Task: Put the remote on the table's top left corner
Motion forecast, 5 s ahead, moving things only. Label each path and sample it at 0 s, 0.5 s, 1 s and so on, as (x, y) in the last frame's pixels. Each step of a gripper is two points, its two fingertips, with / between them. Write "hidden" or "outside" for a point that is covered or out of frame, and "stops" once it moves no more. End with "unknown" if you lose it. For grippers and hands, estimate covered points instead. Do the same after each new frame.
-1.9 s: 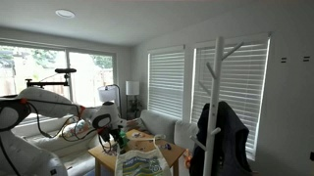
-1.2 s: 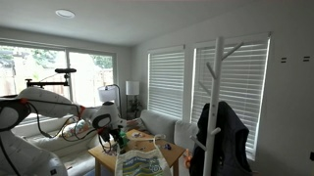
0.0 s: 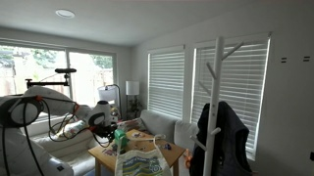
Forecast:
gripper: (111, 142)/(103, 138) (115, 144)/(107, 139) (118, 146)/(110, 141) (123, 152)/(113, 148) (127, 149)/(117, 146) (119, 150)/(107, 149) (118, 148)/(106, 148) (125, 144)/(113, 146) (126, 148)/(114, 151) stops

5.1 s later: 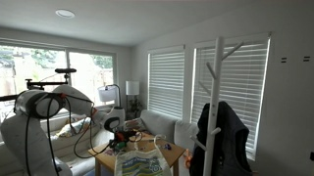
black remote: (122, 152) (122, 152) (122, 152) (122, 152) (115, 147) (116, 142) (120, 146) (133, 140) (140, 145) (148, 151) (155, 157)
gripper: (125, 147)/(114, 151) (125, 148)/(116, 152) (126, 149)/(117, 152) (124, 150)/(119, 152) (116, 148)/(112, 150) (118, 140)/(113, 142) (123, 145)/(117, 146) (137, 138)/(132, 140) (152, 150)/(146, 150) (155, 167)/(149, 165) (160, 156)/(154, 155)

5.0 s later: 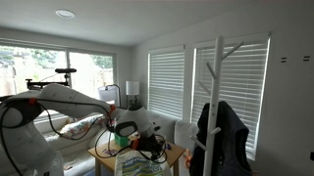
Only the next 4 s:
black remote: (155, 157) (160, 150) (165, 144) (169, 143) (174, 144) (177, 148) (176, 150) stops
gripper: (160, 156)/(154, 155) (168, 142)/(163, 142) (169, 143)/(164, 143) (176, 142)/(171, 143) (178, 144)/(173, 144) (180, 148)/(175, 149) (179, 150)/(174, 151) stops

